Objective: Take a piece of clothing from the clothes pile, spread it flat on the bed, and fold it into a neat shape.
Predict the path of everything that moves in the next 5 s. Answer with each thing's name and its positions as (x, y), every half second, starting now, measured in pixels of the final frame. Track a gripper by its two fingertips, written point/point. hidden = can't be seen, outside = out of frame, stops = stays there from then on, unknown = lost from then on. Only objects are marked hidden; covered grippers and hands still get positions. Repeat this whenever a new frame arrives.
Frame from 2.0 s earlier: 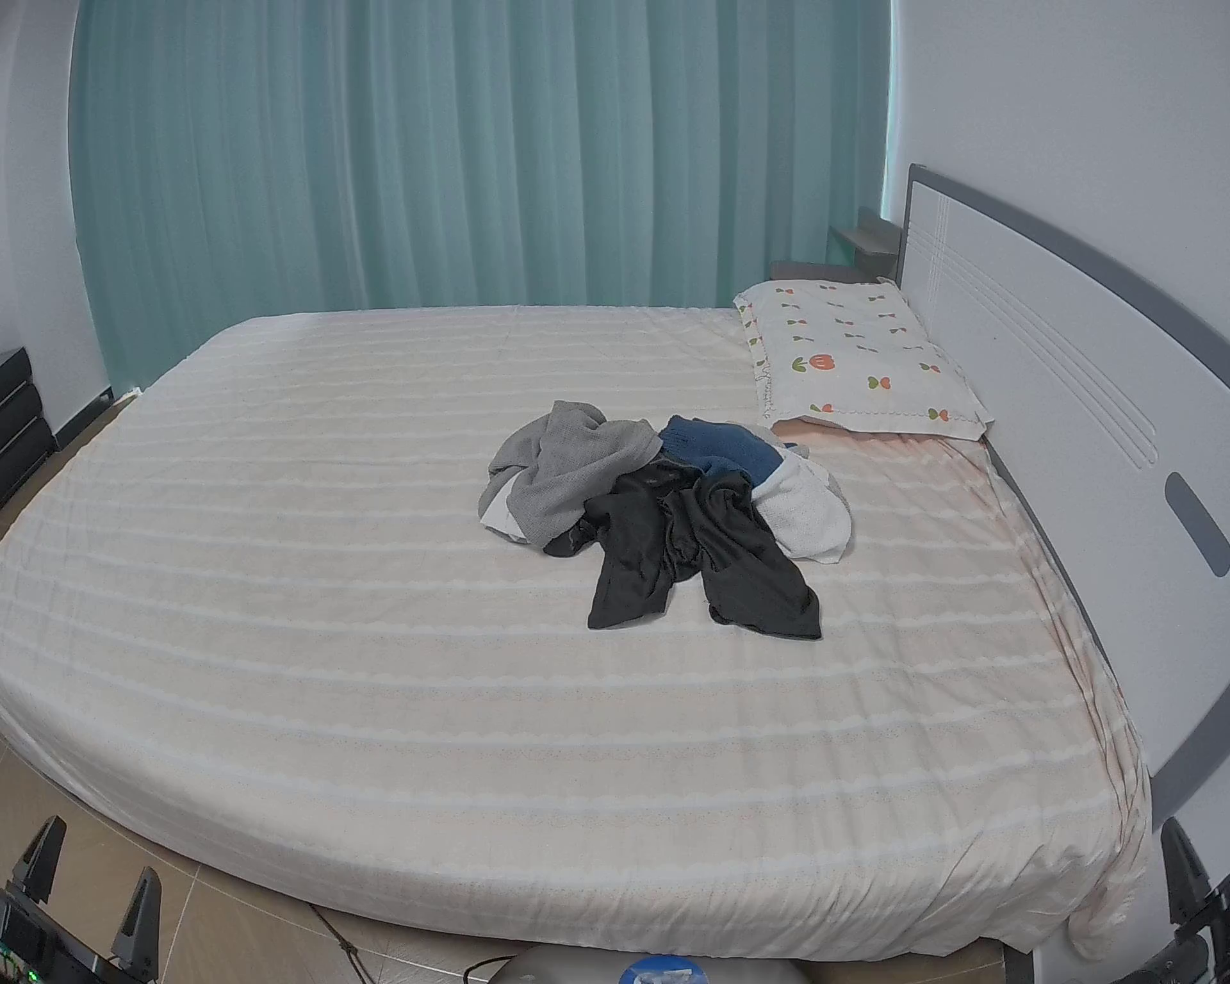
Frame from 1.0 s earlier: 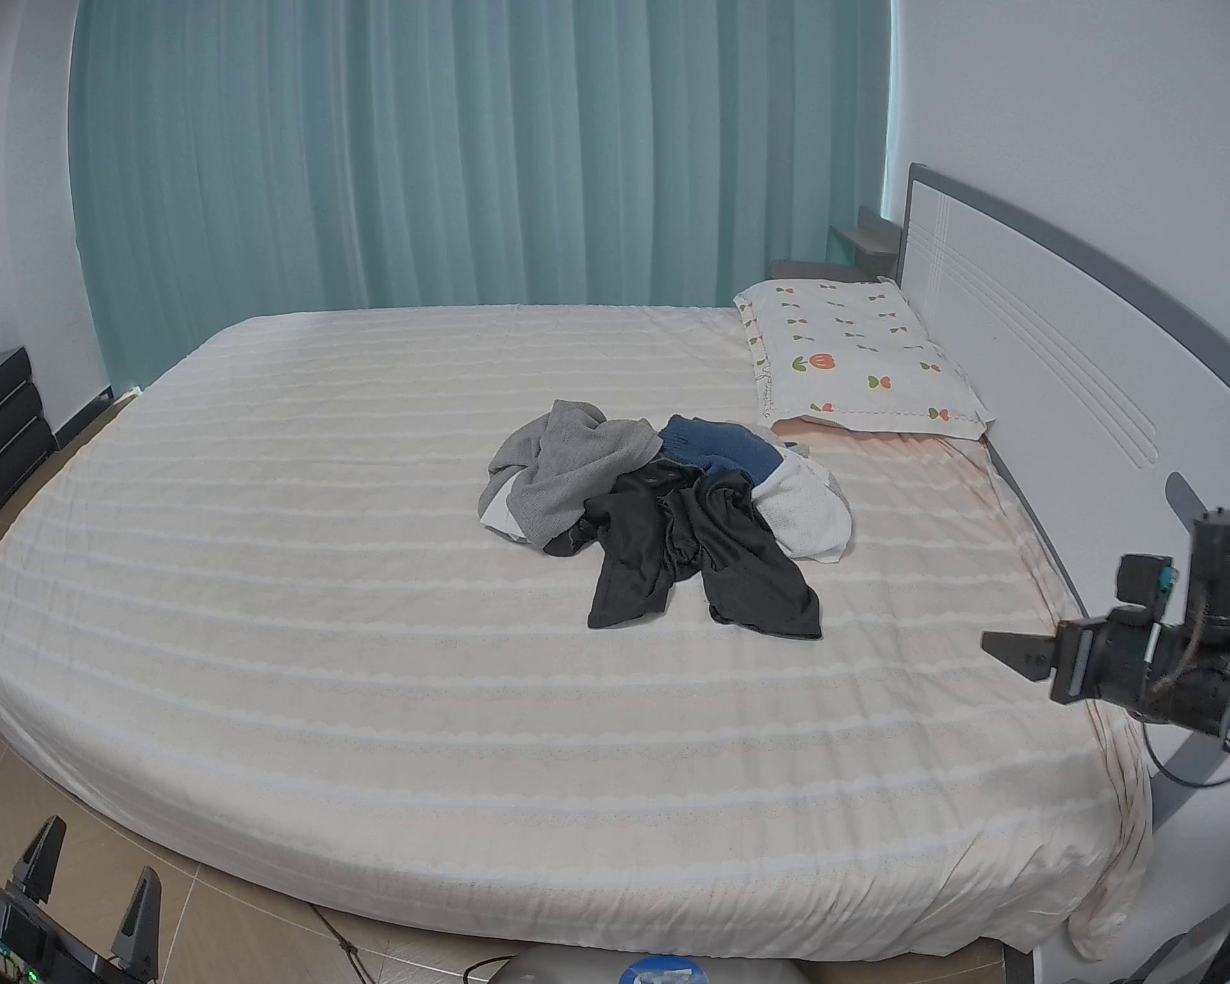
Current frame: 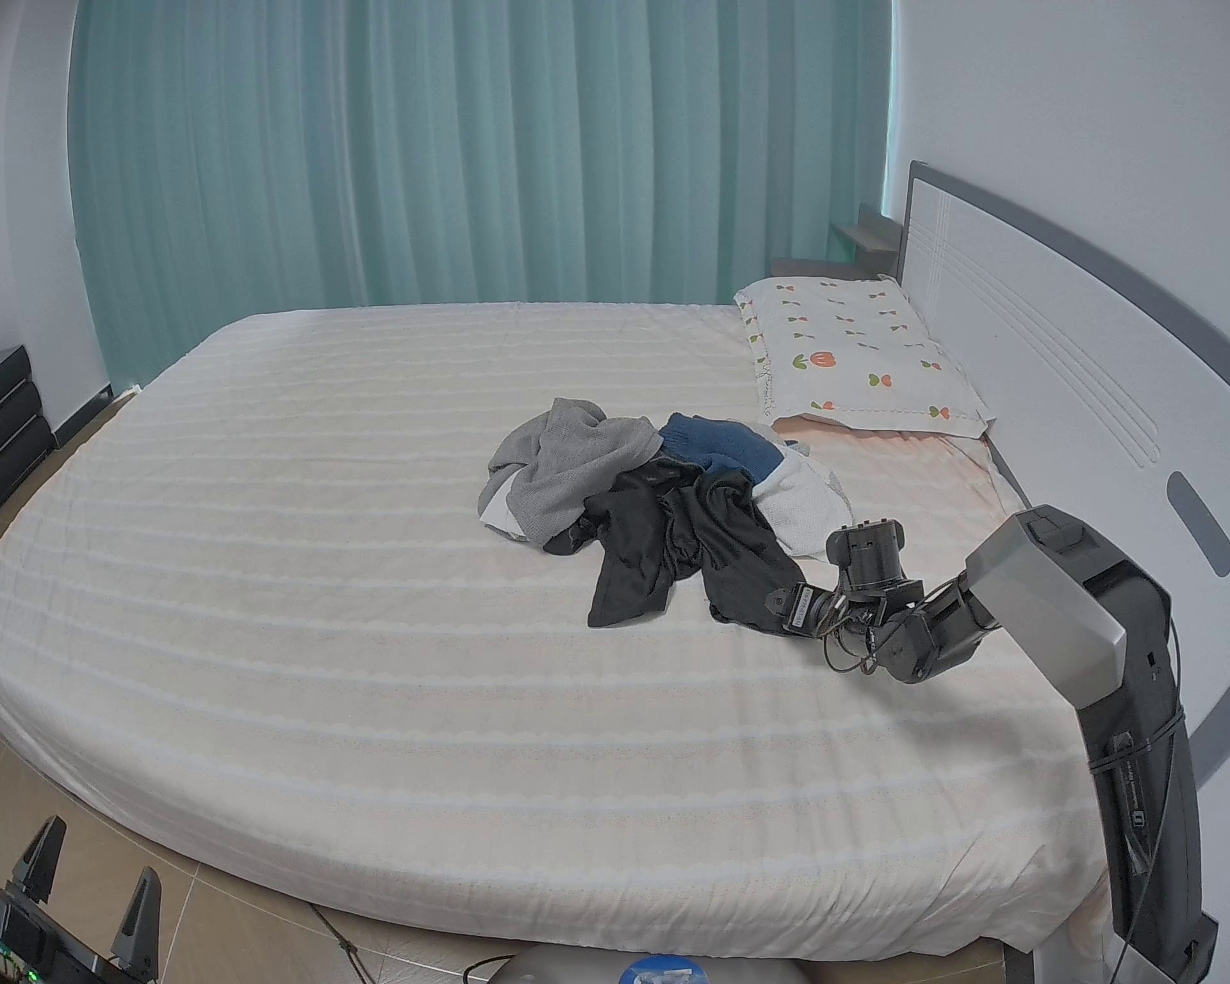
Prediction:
black T-shirt: (700, 550) (698, 549) (694, 548) (700, 553) (723, 573) (743, 587) (758, 584) (773, 580) (765, 580) (796, 582) (807, 580)
robot's left gripper: (64, 821)/(152, 871) (64, 821)/(152, 871) (63, 821)/(152, 871) (64, 821)/(152, 871) (63, 820)/(153, 873) outside/(75, 777) (155, 655)/(247, 706) (392, 670)/(498, 700) (561, 660)/(665, 674) (597, 635)/(693, 640) (578, 666)/(667, 670)
robot's right gripper: (773, 592)/(840, 614) (760, 584)/(825, 608) (776, 601)/(780, 603) (803, 637)/(808, 639) (841, 648)/(846, 651) (888, 534)/(891, 538) (891, 469)/(894, 474) (883, 465)/(886, 470) (867, 459)/(871, 463) (916, 404)/(918, 409) (937, 385)/(938, 391)

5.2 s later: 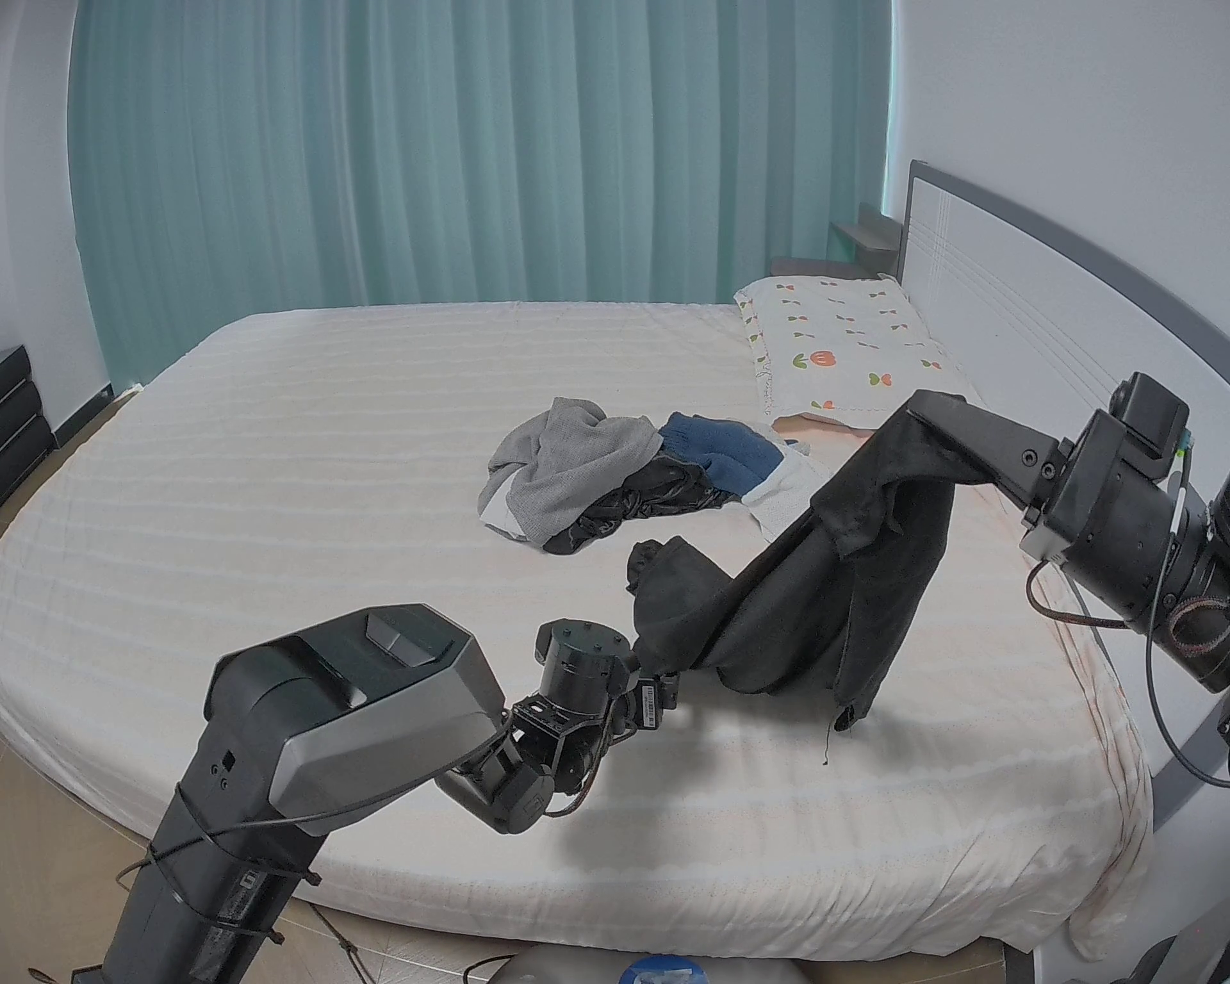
black T-shirt: (811, 578) (805, 583) (788, 602) (748, 582) (701, 575) (692, 641) (694, 650) (696, 644) (713, 631) (726, 621) (717, 615)
robot's left gripper: (582, 669)/(669, 673) (618, 660)/(653, 661) (612, 628)/(618, 627) (544, 457)/(551, 454) (496, 502)/(501, 497) (500, 604)/(505, 600) (504, 615)/(508, 611) (493, 602)/(498, 598) (478, 587)/(483, 583) (467, 578)/(471, 574) (448, 566)/(452, 561)
robot's right gripper: (924, 380)/(925, 385) (908, 364)/(911, 369) (876, 408)/(880, 413) (881, 264)/(885, 269) (895, 401)/(898, 407) (876, 510)/(880, 514) (871, 519)/(874, 524) (871, 493)/(875, 498) (869, 462)/(872, 467) (861, 468)/(865, 473) (844, 456)/(848, 461)

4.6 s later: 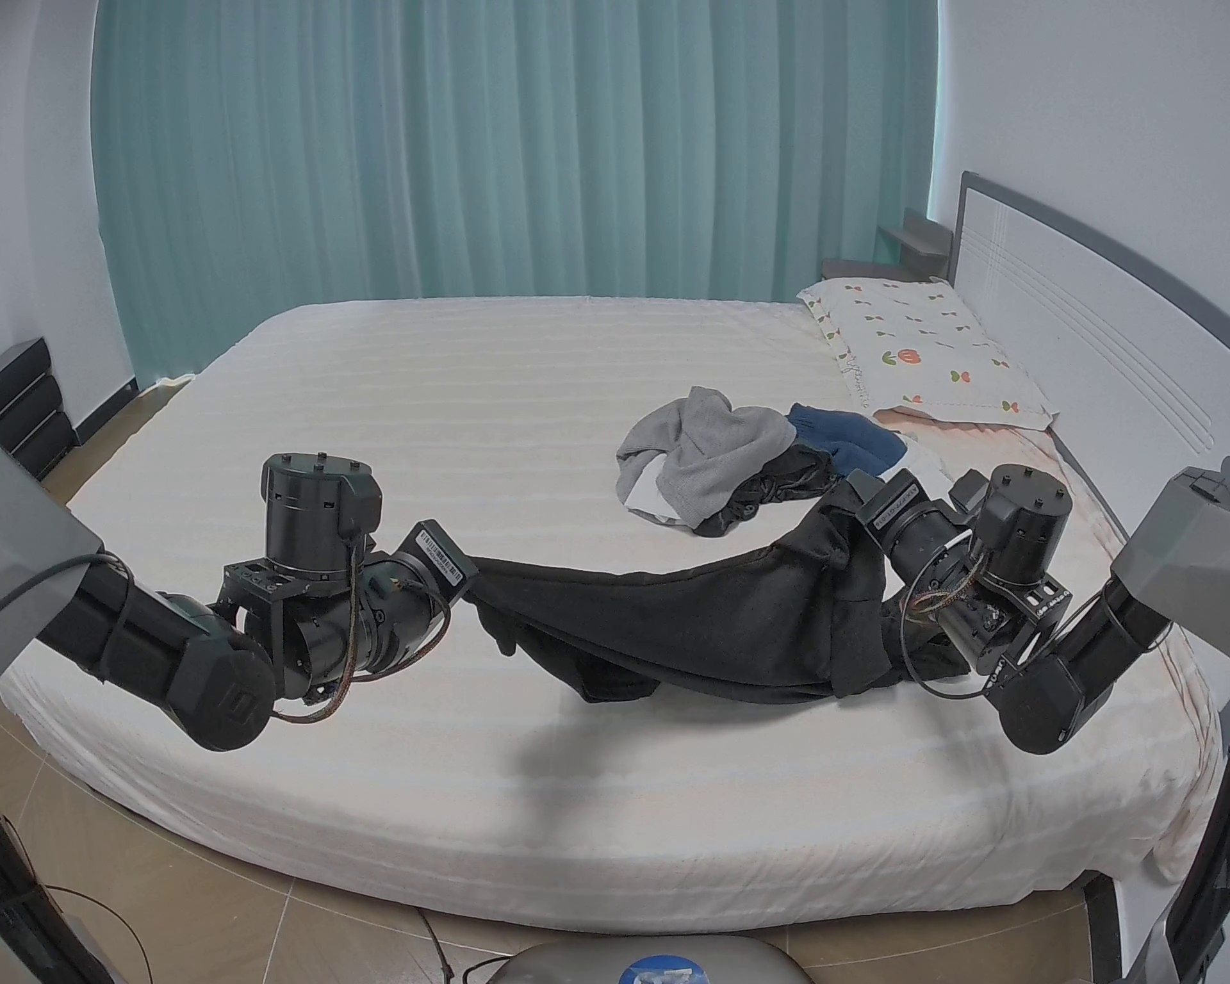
black T-shirt: (725, 621) (715, 613) (707, 609) (704, 607) (703, 608) (710, 616) (713, 599) (716, 583) (728, 517) (736, 461) (694, 563)
robot's left gripper: (466, 579)/(471, 574) (445, 564)/(449, 559) (438, 554)/(441, 549) (436, 549)/(439, 544) (437, 554)/(441, 549) (445, 566)/(449, 561) (452, 561)/(457, 556) (436, 519)/(441, 513) (407, 355)/(411, 348) (448, 368)/(452, 362) (485, 454)/(489, 449)
robot's right gripper: (854, 469)/(858, 474) (847, 447)/(850, 452) (852, 447)/(855, 452) (861, 443)/(864, 448) (866, 450)/(869, 455) (871, 463)/(875, 468) (902, 429)/(906, 434) (999, 379)/(1002, 384) (1080, 122)/(1083, 130) (1015, 125)/(1019, 131) (932, 264)/(937, 268)

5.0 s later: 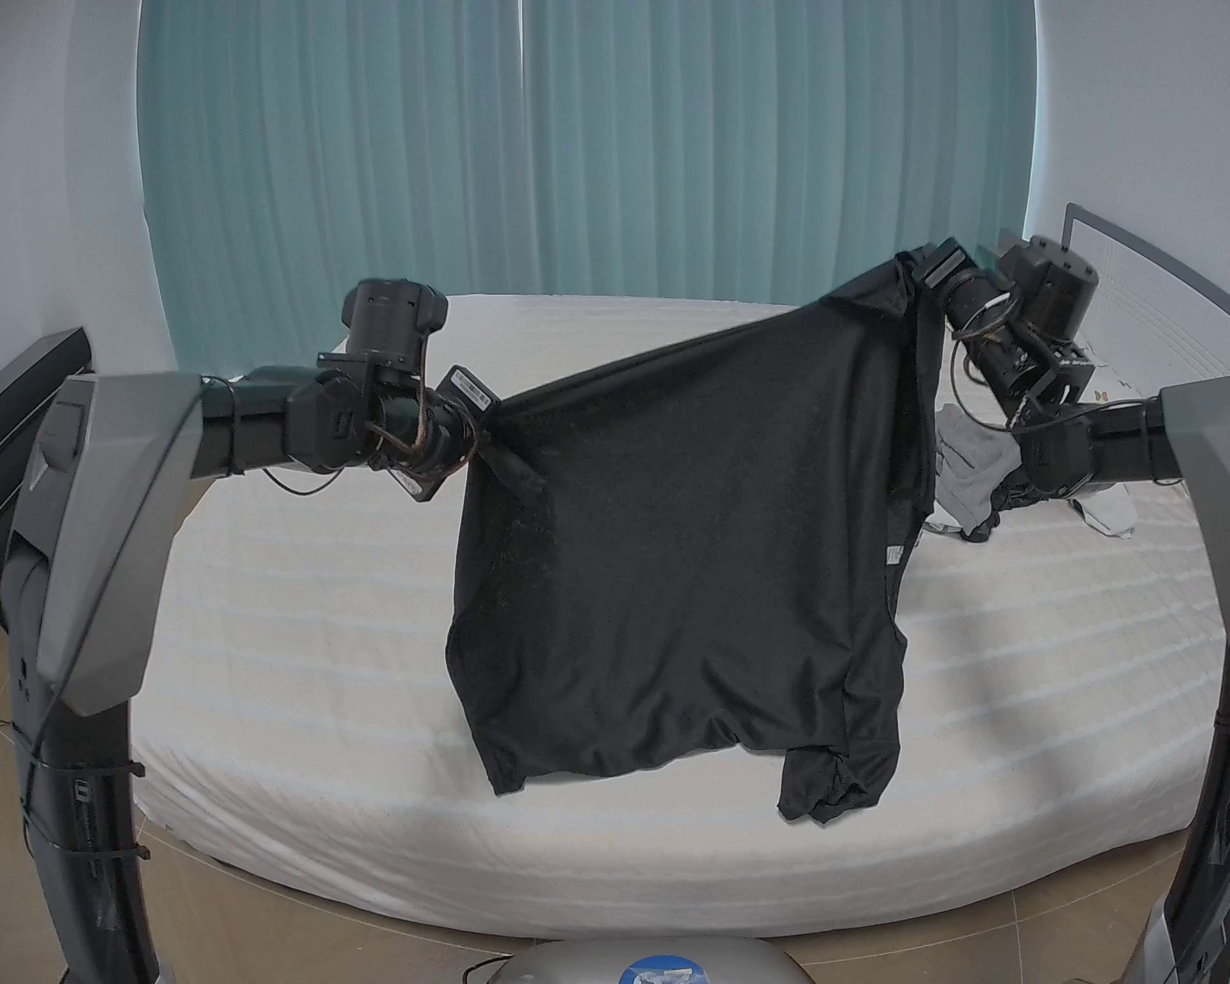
black T-shirt: (694, 563) (698, 636) (693, 676) (692, 684) (692, 684) (692, 684) (689, 672) (688, 653) (688, 634) stops
robot's left gripper: (485, 454)/(489, 449) (524, 512)/(528, 506) (499, 610)/(549, 550) (460, 662)/(520, 607) (435, 704)/(500, 651) (447, 736)/(504, 668) (455, 749)/(513, 682) (468, 736)/(530, 676) (469, 760)/(543, 715) (501, 751)/(505, 748) (437, 734)/(442, 732)
robot's right gripper: (932, 264)/(937, 268) (881, 395)/(887, 400) (824, 486)/(879, 524) (868, 548)/(921, 586) (884, 599)/(934, 642) (883, 686)/(937, 726) (872, 699)/(925, 740) (879, 703)/(931, 747) (878, 706)/(930, 749) (877, 712)/(930, 754) (874, 697)/(926, 740)

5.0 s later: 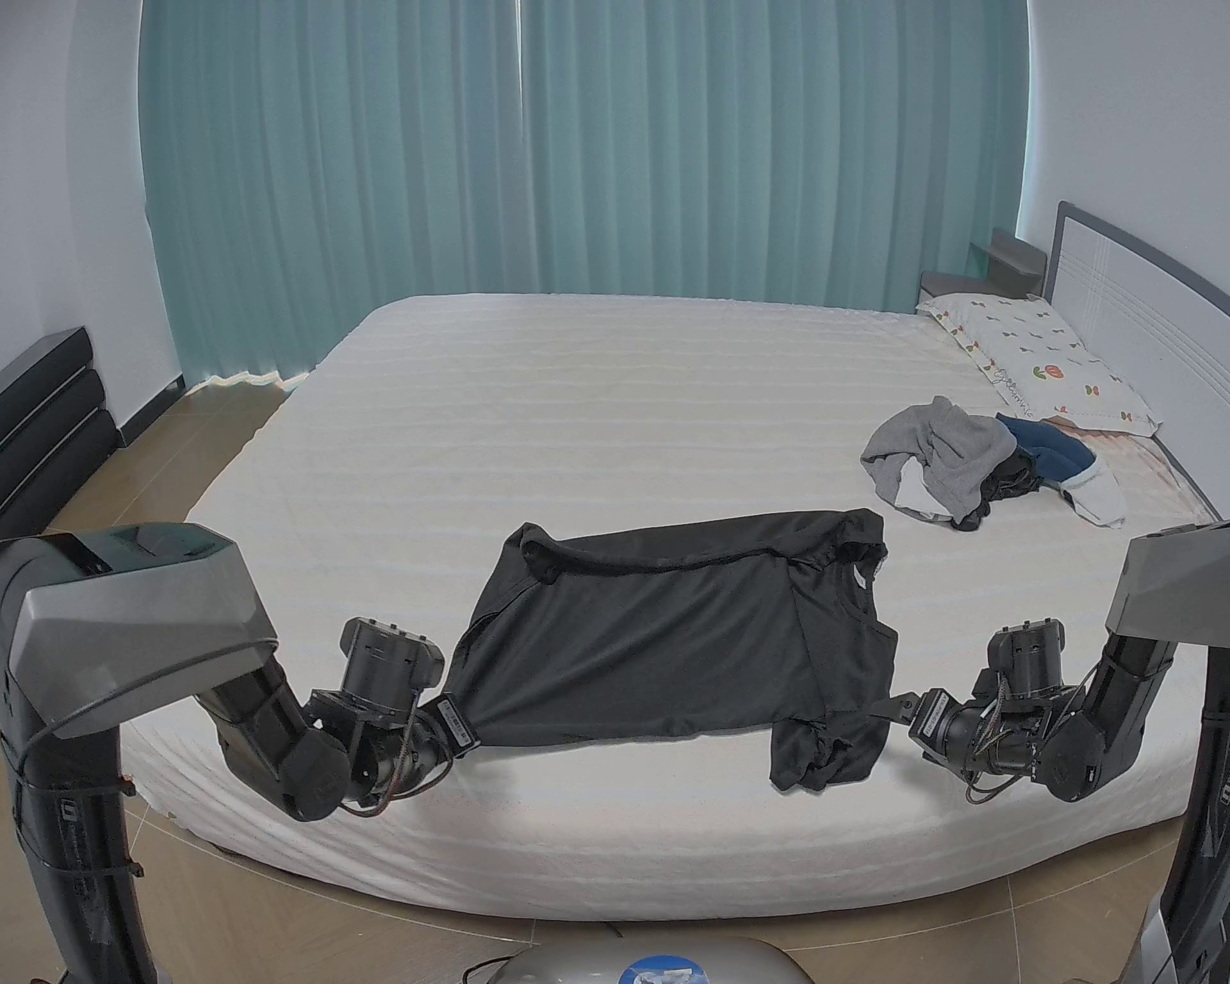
robot's left gripper: (437, 734)/(442, 732) (411, 722)/(414, 719) (376, 698)/(379, 695) (369, 698)/(373, 695) (379, 706)/(382, 703) (380, 702)/(383, 699) (381, 701)/(384, 698) (380, 704)/(384, 701) (380, 704)/(383, 701) (384, 713)/(387, 709) (409, 765)/(413, 762)
robot's right gripper: (874, 697)/(926, 740) (865, 670)/(912, 710) (887, 616)/(889, 619) (865, 612)/(912, 654) (857, 649)/(894, 675) (870, 592)/(873, 595) (845, 582)/(894, 621) (845, 650)/(895, 689) (838, 687)/(854, 698) (888, 704)/(891, 706) (971, 722)/(974, 723)

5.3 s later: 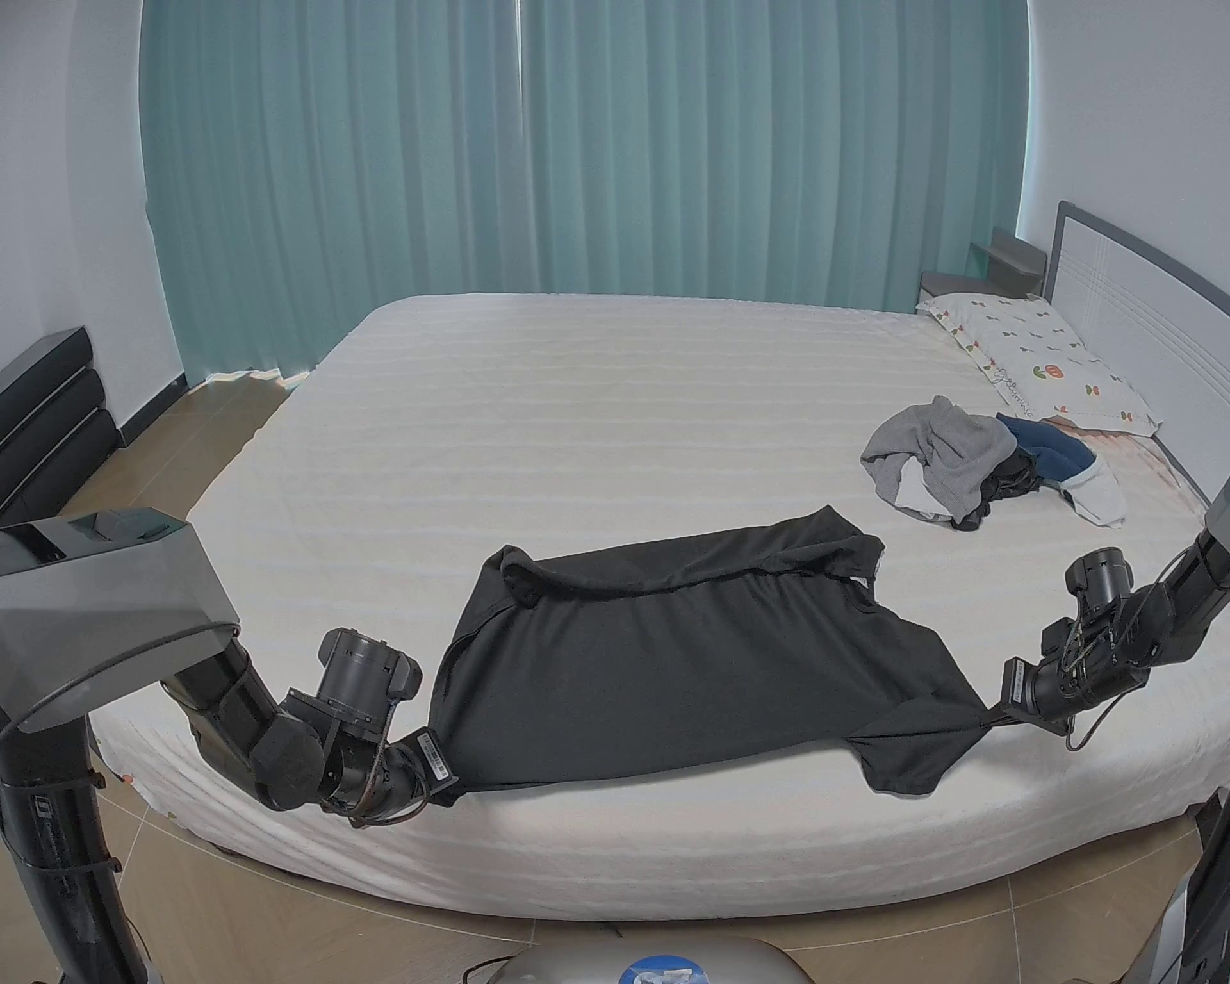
black T-shirt: (701, 657) (697, 665) (693, 673) (690, 694) (675, 710) (657, 712) (656, 713) (655, 715) (651, 707) (644, 698) (644, 700)
robot's left gripper: (432, 789)/(437, 787) (405, 805)/(478, 768) (396, 761)/(466, 706) (406, 744)/(470, 683) (415, 739)/(476, 673) (418, 716)/(478, 649) (424, 665)/(492, 615) (443, 639)/(472, 627) (420, 568)/(424, 566) (415, 537)/(427, 527) (392, 583)/(447, 542)
robot's right gripper: (989, 713)/(992, 715) (941, 697)/(995, 723) (903, 619)/(941, 682) (891, 635)/(922, 703) (892, 634)/(921, 702) (891, 637)/(920, 704) stops

